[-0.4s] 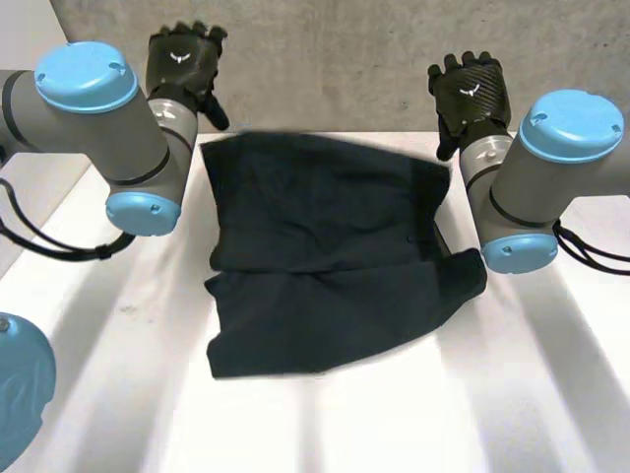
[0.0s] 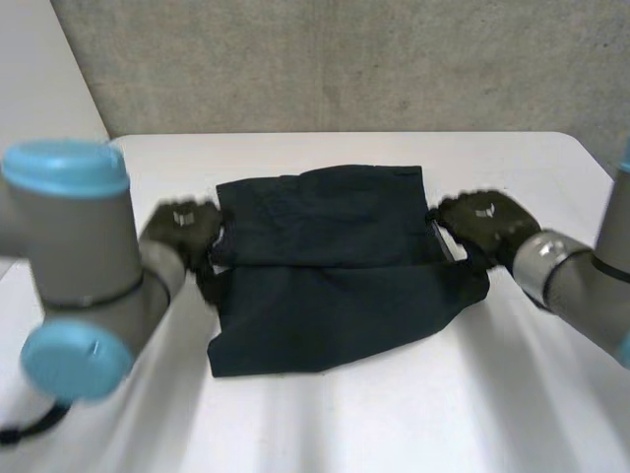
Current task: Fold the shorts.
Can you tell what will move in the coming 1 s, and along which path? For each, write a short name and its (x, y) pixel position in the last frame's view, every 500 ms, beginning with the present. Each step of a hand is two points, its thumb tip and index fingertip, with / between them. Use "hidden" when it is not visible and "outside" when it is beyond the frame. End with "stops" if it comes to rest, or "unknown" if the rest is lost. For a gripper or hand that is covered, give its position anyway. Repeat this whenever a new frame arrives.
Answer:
black shorts: (335, 268) (333, 266) (331, 251)
left black-gloved robot hand: (214, 299)/(225, 214) (241, 393)/(264, 315) (237, 351)/(251, 313)
right black-gloved robot hand: (474, 267)/(431, 214) (470, 329)/(445, 271) (465, 306)/(443, 274)

